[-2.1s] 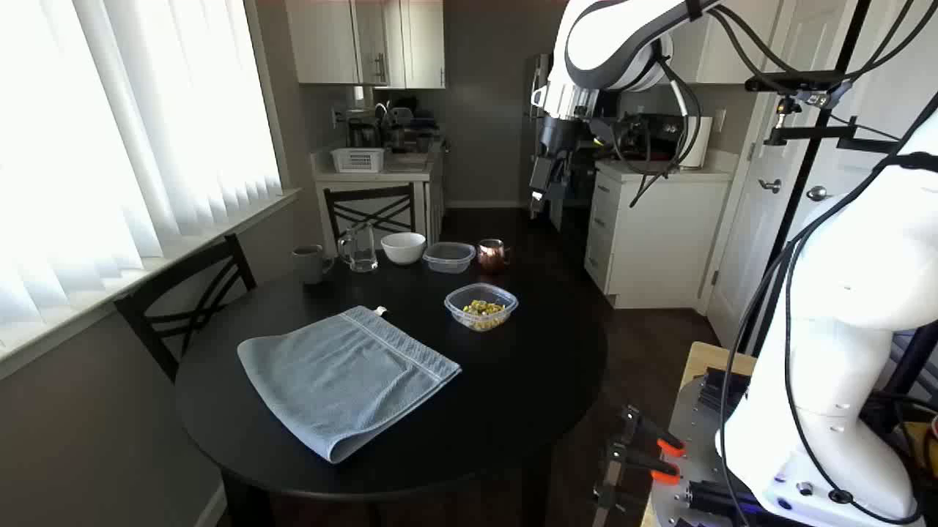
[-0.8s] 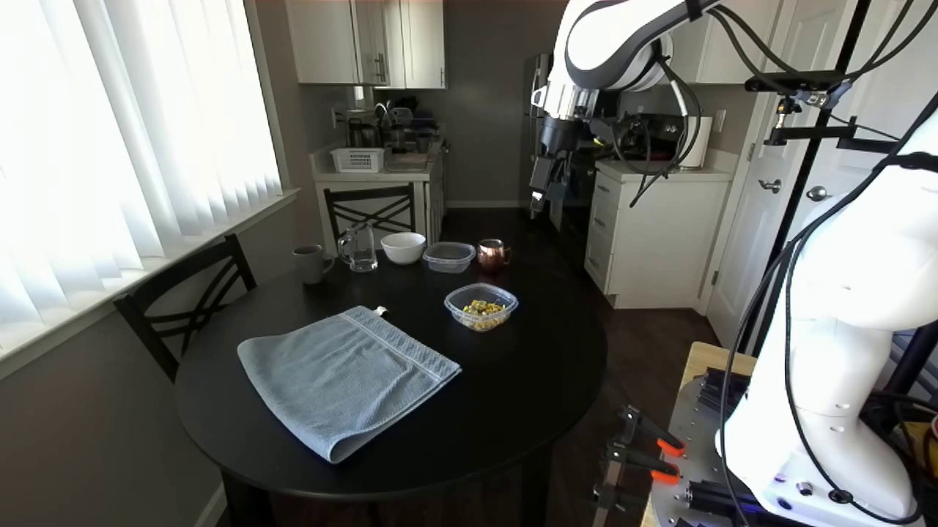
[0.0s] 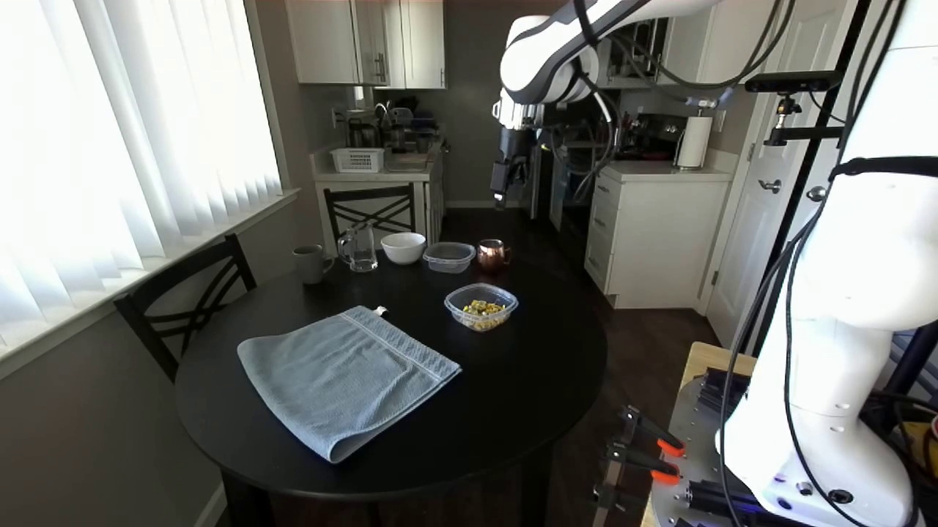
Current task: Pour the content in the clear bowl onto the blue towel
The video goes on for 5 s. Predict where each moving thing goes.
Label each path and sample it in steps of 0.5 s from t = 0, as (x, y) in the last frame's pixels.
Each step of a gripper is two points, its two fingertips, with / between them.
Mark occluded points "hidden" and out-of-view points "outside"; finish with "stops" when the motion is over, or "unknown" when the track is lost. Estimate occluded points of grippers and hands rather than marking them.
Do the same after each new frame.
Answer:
clear plastic bowl: (481, 306) (481, 306) (481, 306) (481, 306) (481, 306) (481, 306) (481, 306) (480, 306) (474, 303) (464, 298) (439, 278)
gold wrapped candies: (481, 312) (481, 312) (481, 312) (481, 312) (481, 312) (481, 312) (481, 312) (480, 311) (474, 309) (464, 304) (439, 283)
gripper: (518, 198)/(501, 209) (516, 264)/(500, 276) (534, 276)/(517, 287) (530, 277)/(512, 289) (509, 284)/(486, 294) (517, 280)/(493, 290) (508, 286)/(485, 295) (501, 289)/(489, 293) (494, 288)/(492, 288) (490, 284)/(488, 284) (456, 254)/(454, 254)

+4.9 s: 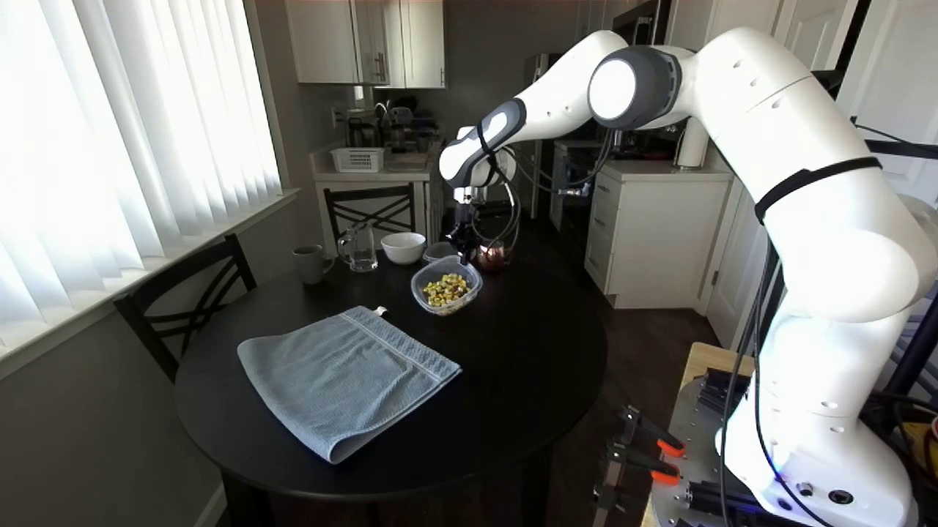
clear plastic bowl: (446, 285) (421, 258) (402, 258) (380, 263) (385, 264) (389, 256) (394, 239) (397, 236) (387, 233) (352, 218) (338, 208)
gold wrapped candies: (446, 290) (421, 265) (402, 267) (380, 272) (386, 271) (391, 262) (396, 246) (399, 243) (388, 241) (356, 239) (347, 276)
gripper: (466, 263)/(464, 264) (440, 233)/(439, 234) (424, 231)/(422, 232) (397, 235)/(395, 236) (405, 238)/(403, 240) (405, 229)/(404, 231) (414, 212)/(412, 214) (416, 211)/(414, 212) (413, 211)/(412, 212) (361, 187)/(359, 189) (337, 184)/(336, 186)

